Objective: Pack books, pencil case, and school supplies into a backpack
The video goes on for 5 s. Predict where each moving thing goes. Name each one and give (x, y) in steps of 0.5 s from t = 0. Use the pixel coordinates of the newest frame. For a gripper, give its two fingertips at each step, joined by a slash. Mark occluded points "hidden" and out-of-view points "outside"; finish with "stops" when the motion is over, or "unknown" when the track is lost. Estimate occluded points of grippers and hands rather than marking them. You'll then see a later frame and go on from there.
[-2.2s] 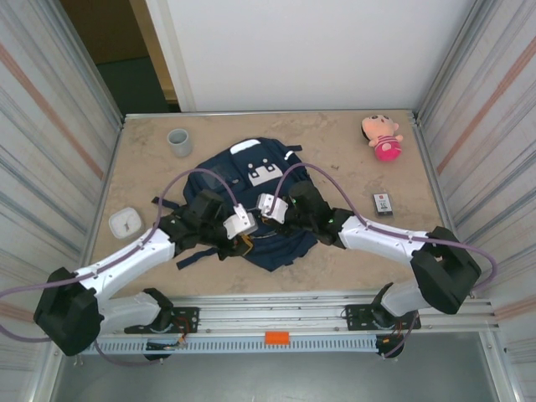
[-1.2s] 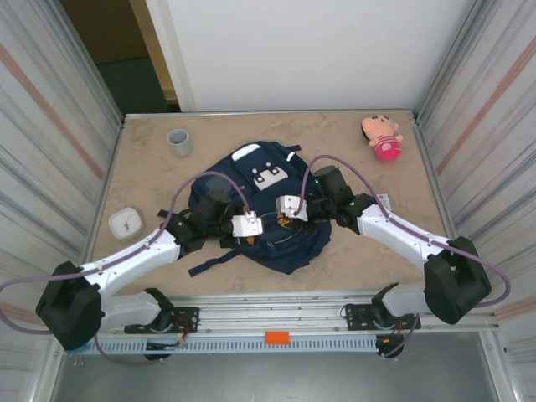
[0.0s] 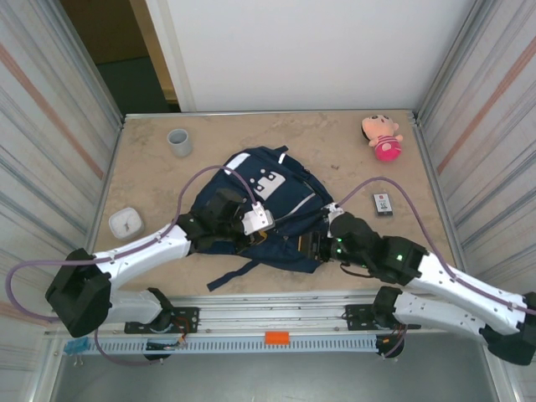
navy blue backpack: (262, 212) (264, 212) (265, 213) (265, 213) (265, 213) (265, 214) (265, 214) (264, 214) (260, 215) (254, 208) (252, 208)
robot's left gripper: (265, 231)/(265, 233) (266, 233)/(267, 235) (266, 233)/(267, 235) (267, 234)/(268, 235) (268, 233)/(269, 234) (270, 232)/(271, 234) (271, 231)/(271, 233) (270, 229)/(270, 231) (260, 230)/(261, 232) (240, 212)/(248, 229) (266, 230)/(267, 249)
robot's right gripper: (300, 241)/(308, 242) (288, 242)/(297, 244) (280, 240)/(291, 242) (285, 238)/(295, 239) (284, 241)/(297, 241) (288, 238)/(298, 238) (295, 234)/(300, 234) (302, 231)/(303, 231) (308, 235)/(308, 235) (279, 245)/(280, 245) (277, 245)/(277, 245)

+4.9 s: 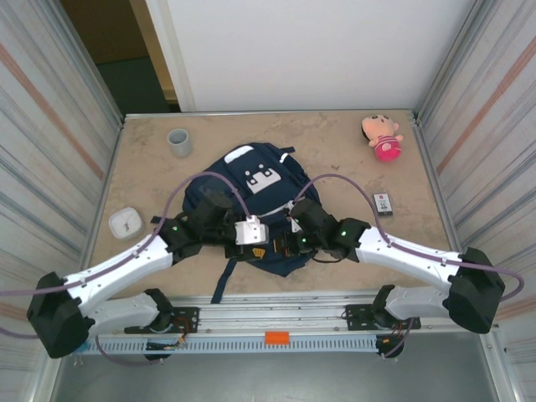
navy blue backpack: (252, 208) (252, 208) (249, 211) (246, 212) (246, 214) (244, 218) stops
robot's left gripper: (262, 226)/(263, 249) (267, 233)/(267, 236) (244, 230)/(244, 244) (270, 234)/(271, 252) (262, 239)/(263, 241) (250, 244)/(250, 246) (246, 241)/(247, 245) (230, 223)/(243, 239) (202, 233)/(221, 229) (206, 237)/(220, 231) (203, 232)/(215, 226)
robot's right gripper: (276, 246)/(277, 246) (293, 234)/(293, 234) (287, 243)/(287, 243) (285, 244)/(286, 244) (297, 239)/(298, 239) (289, 245)/(294, 244) (300, 237)/(300, 237) (298, 241)/(298, 241) (294, 245)/(294, 245) (286, 252)/(286, 252) (274, 257)/(274, 257)

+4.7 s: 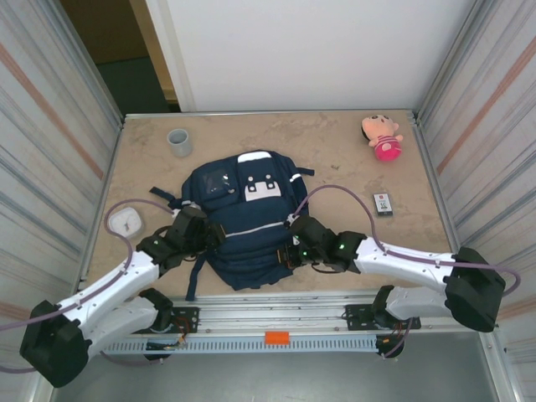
robot's left gripper: (208, 237)/(220, 232) (202, 226)/(215, 218) (199, 233)/(211, 223) (198, 209)/(215, 211) (221, 208)/(233, 220) (254, 233)/(255, 251) (259, 236)/(259, 248) (260, 242)/(260, 244) (256, 238)/(256, 239) (251, 229)/(254, 244) (268, 230)/(269, 238)
robot's right gripper: (281, 255)/(281, 255) (271, 256)/(271, 256) (274, 253)/(274, 253) (274, 247)/(274, 247) (274, 247)/(274, 247) (274, 246)/(274, 246) (274, 245)/(274, 245) (274, 246)/(279, 246) (279, 243)/(279, 243) (287, 240)/(287, 240) (288, 239)/(288, 239)

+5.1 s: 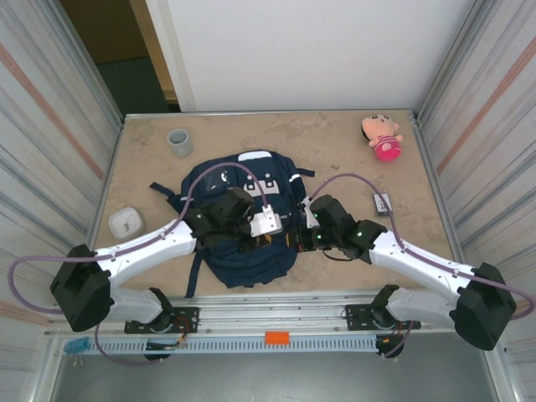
navy blue backpack: (243, 216) (243, 217) (243, 219) (244, 220) (244, 221) (245, 225) (247, 223) (252, 221) stops
robot's left gripper: (268, 231)/(269, 236) (268, 234)/(268, 237) (259, 234)/(259, 237) (272, 238)/(274, 259) (278, 239)/(279, 240) (269, 249)/(269, 250) (265, 249)/(264, 256) (242, 234)/(245, 256) (231, 236)/(232, 258) (236, 233)/(236, 252) (231, 235)/(231, 236)
robot's right gripper: (288, 239)/(288, 239) (285, 239)/(287, 239) (296, 232)/(296, 232) (293, 241)/(293, 241) (296, 238)/(296, 238) (299, 222)/(299, 222) (300, 216)/(300, 216) (308, 208)/(315, 207) (301, 214)/(310, 211) stops

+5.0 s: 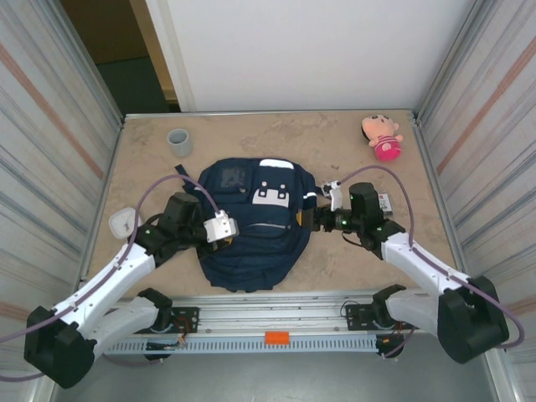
robot's right gripper: (298, 216)/(308, 213) (285, 221)/(293, 217) (282, 222)/(287, 220) (285, 233)/(289, 231) (284, 219)/(292, 215) (281, 222)/(288, 218) (284, 227)/(289, 223) (284, 228)/(288, 225) (285, 227)/(291, 223) (283, 228)/(285, 226) (286, 223)/(287, 223)

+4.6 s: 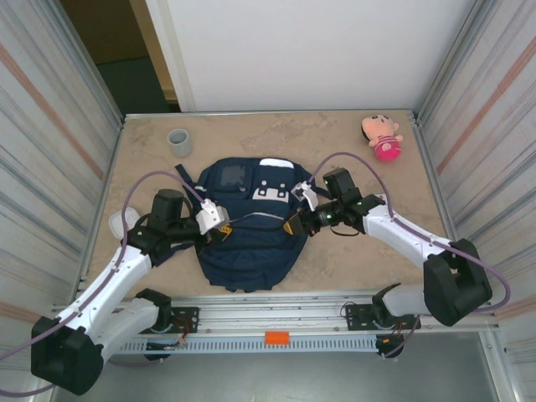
robot's left gripper: (231, 228)/(231, 228) (231, 228)/(231, 229) (231, 227)/(231, 228) (236, 223)/(236, 224) (242, 222)/(243, 223) (242, 224)/(242, 224) (239, 226)/(240, 227) (234, 213)/(241, 223) (235, 236)/(246, 240) (246, 232)/(256, 235) (253, 234)/(259, 235)
robot's right gripper: (285, 227)/(286, 225) (285, 225)/(286, 225) (288, 226)/(288, 226) (274, 229)/(274, 229) (259, 232)/(271, 228) (285, 227)/(298, 208) (279, 224)/(283, 211) (280, 216)/(280, 216) (277, 219)/(277, 219) (273, 224)/(273, 224) (272, 226)/(272, 226)

